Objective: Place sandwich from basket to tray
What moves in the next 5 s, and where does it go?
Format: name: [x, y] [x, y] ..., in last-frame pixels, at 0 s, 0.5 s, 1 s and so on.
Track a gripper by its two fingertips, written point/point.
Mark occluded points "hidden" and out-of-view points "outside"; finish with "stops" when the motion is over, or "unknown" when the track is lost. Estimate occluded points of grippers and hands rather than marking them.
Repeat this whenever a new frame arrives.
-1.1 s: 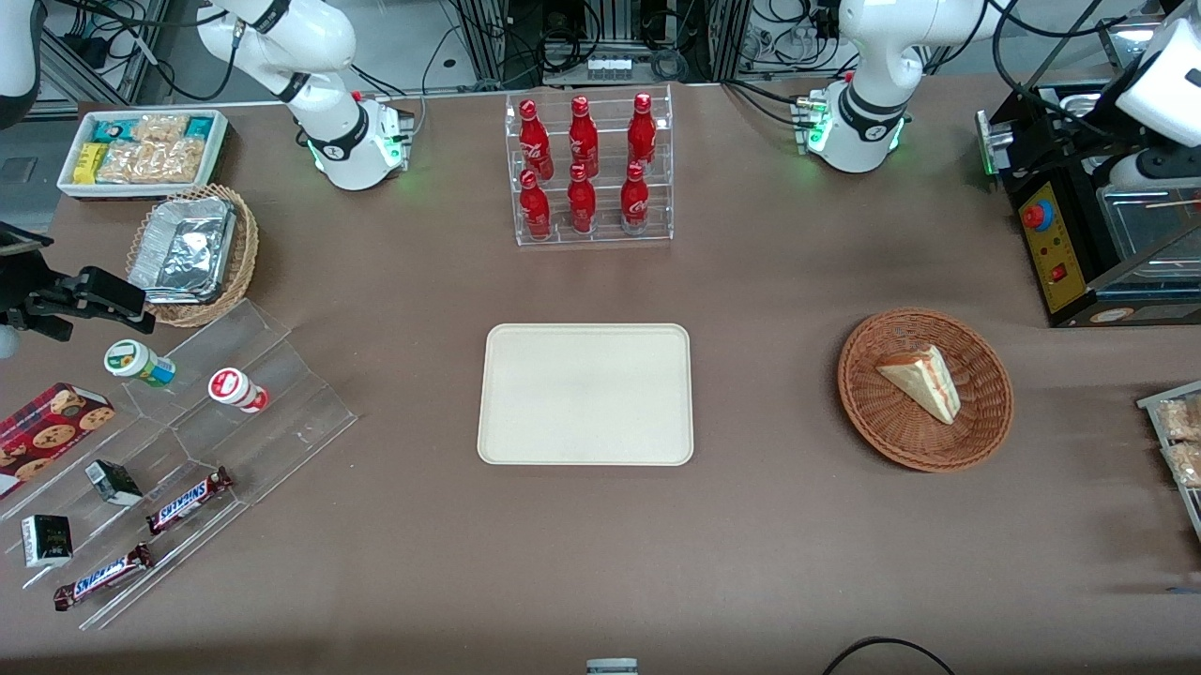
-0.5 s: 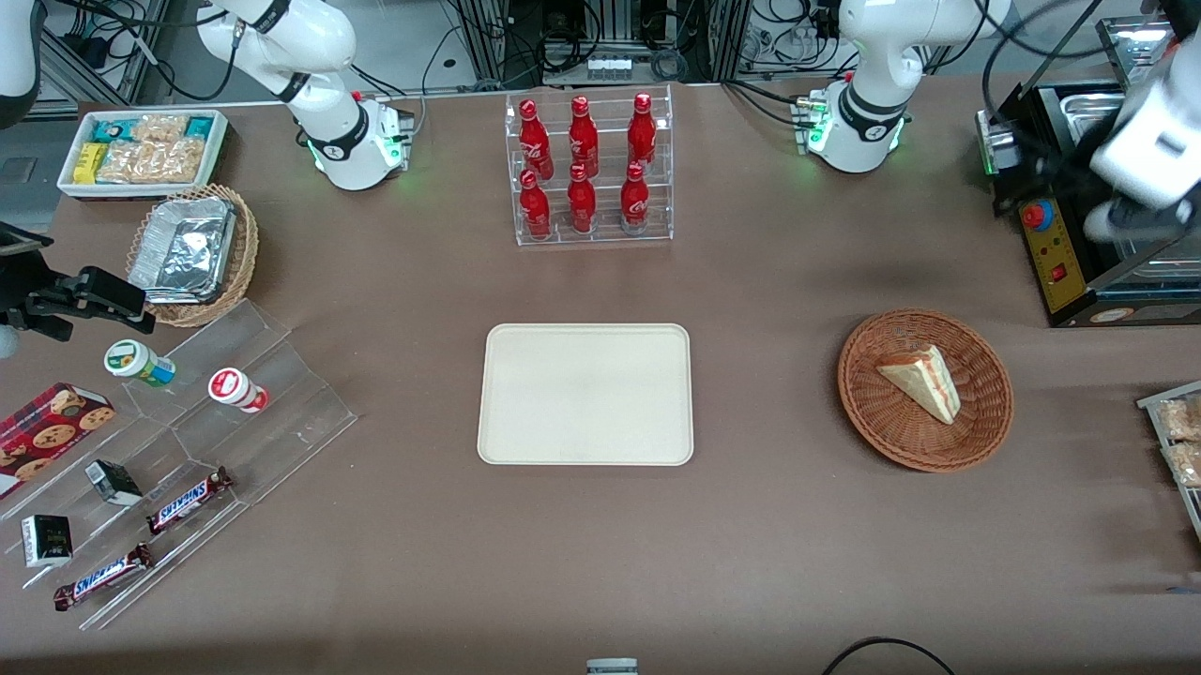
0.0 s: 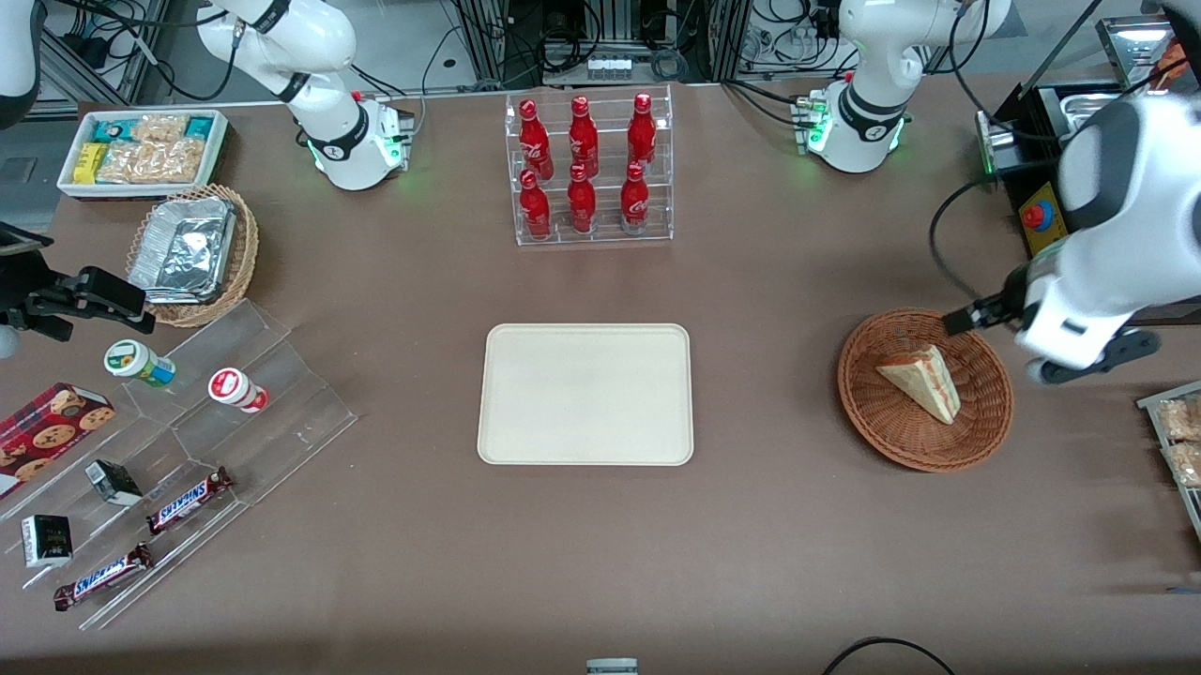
triangular sandwich: [923, 381] [923, 381] [923, 381] [923, 381] [923, 381] [923, 381] [926, 384] [907, 384] [878, 381] [812, 388] [730, 399]
gripper: [949, 328]/[1011, 306] [919, 373]/[964, 339] [925, 374]/[962, 338] [920, 370]/[953, 332] [919, 371]/[952, 332] [913, 378]/[944, 340] [916, 374]/[932, 353] [928, 373]/[936, 364] [883, 355]/[891, 349] [782, 341]/[791, 337] [680, 357]/[689, 355]

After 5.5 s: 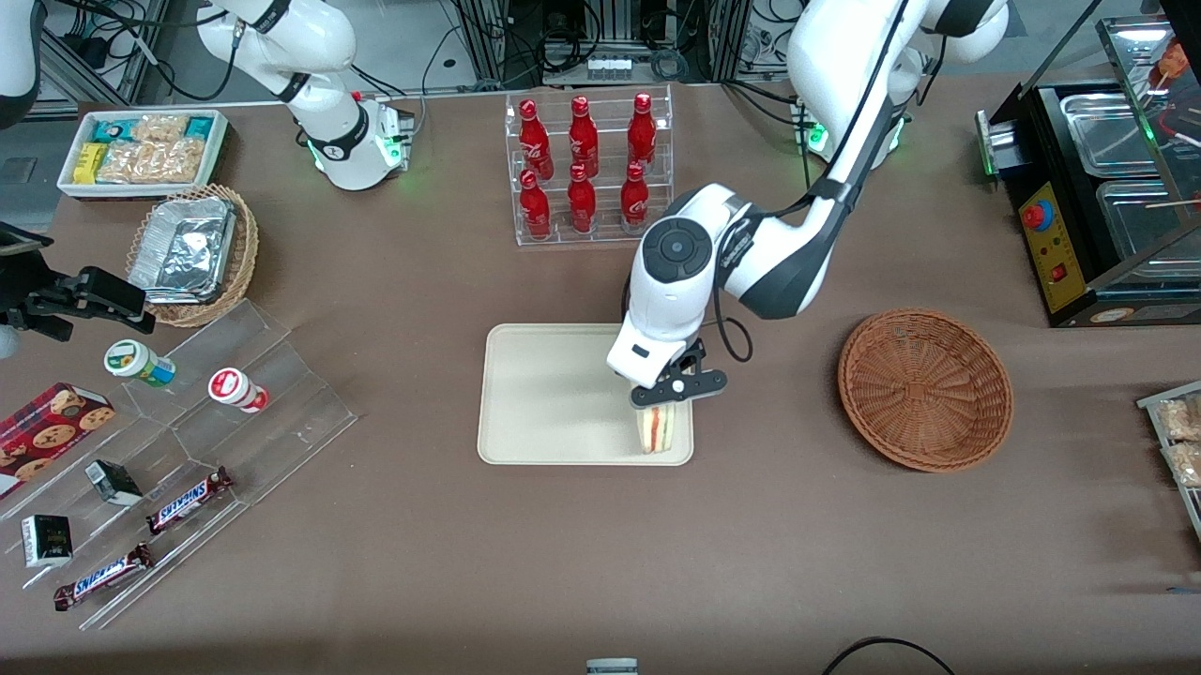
gripper: [650, 381]/[659, 379] [632, 385]/[640, 384] [639, 376]/[647, 375] [646, 368]/[654, 367] [644, 366]/[655, 364] [629, 366]/[674, 360] [653, 365]/[710, 352] [727, 354]/[788, 332] [829, 310]/[900, 290] [943, 289]/[1021, 275] [1032, 243]/[1109, 235]

